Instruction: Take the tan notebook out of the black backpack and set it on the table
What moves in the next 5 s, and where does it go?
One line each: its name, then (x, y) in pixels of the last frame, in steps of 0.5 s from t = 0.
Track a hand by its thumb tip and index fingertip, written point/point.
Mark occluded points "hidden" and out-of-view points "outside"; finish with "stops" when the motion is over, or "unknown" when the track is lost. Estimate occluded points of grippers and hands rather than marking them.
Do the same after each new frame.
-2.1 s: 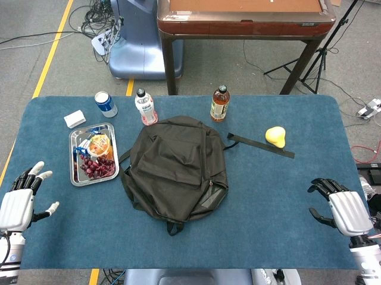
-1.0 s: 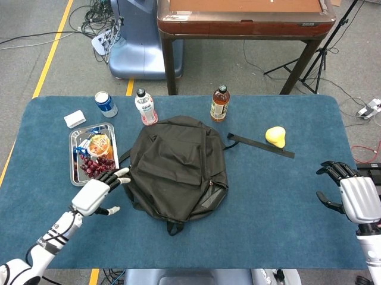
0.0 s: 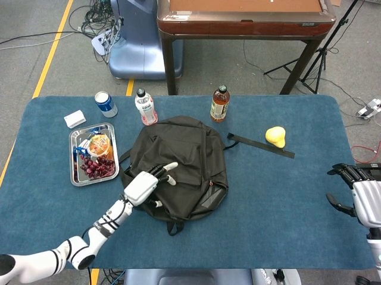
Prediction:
tan spiral notebook: hidden (182, 173) (182, 173) (182, 173) (182, 173) (182, 173) (182, 173) (182, 173) (181, 172) (179, 168) (176, 164)
left robot hand: (161, 204)/(174, 183) (164, 175)/(166, 167) (169, 163)/(169, 156) (171, 160)/(170, 153) (170, 156)/(168, 149) (169, 155)/(168, 147) (168, 153)/(167, 146) (167, 152)/(166, 145) (166, 151)/(165, 144) (164, 149)/(162, 142) (162, 147)/(159, 140)
right robot hand: (327, 195)/(327, 173) (311, 200)/(308, 179) (258, 213)/(249, 194) (224, 220)/(215, 198) (202, 207)/(192, 192) (199, 194)/(193, 185) (198, 190)/(192, 183) (194, 186)/(186, 181) (191, 183)/(182, 178) (187, 180)/(178, 175) (185, 177)/(175, 173)

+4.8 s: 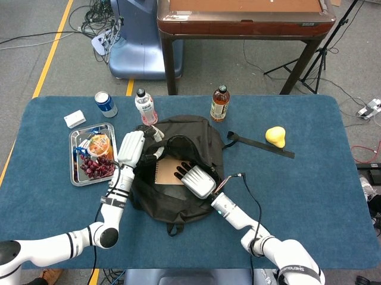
tan spiral notebook: (176, 165) (176, 162) (176, 160) (177, 159) (177, 160) (177, 166) (180, 185) (203, 201) (224, 213) (230, 207) (230, 193)
left robot hand: (163, 148)/(160, 141) (161, 146)/(158, 139) (160, 144)/(157, 137) (159, 142)/(156, 135) (159, 141)/(154, 133) (156, 140)/(153, 132) (154, 140)/(150, 133) (152, 146)/(148, 138) (147, 154)/(144, 145) (146, 166)/(145, 149) (142, 166)/(138, 137)
right robot hand: (185, 179)/(175, 174) (185, 175)/(176, 170) (185, 171)/(179, 166) (185, 170)/(179, 164) (185, 171)/(178, 166) (186, 176)/(178, 173) (192, 184)/(185, 181) (214, 187)/(207, 184) (240, 188)/(233, 185) (259, 181)/(252, 174) (249, 164)/(242, 154)

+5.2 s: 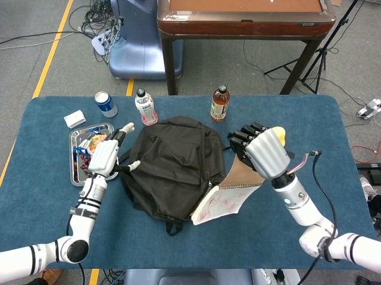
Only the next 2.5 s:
tan spiral notebook: (231, 189) (216, 176) (216, 185) (216, 192) stops
left robot hand: (139, 162)/(133, 129) (131, 159)/(123, 126) (128, 159)/(120, 126) (126, 160)/(118, 126) (118, 162)/(109, 127) (89, 174)/(80, 139)
right robot hand: (238, 156)/(231, 146) (216, 149)/(206, 137) (207, 166)/(194, 150) (212, 183)/(196, 154) (232, 188)/(220, 150) (272, 184)/(265, 153)

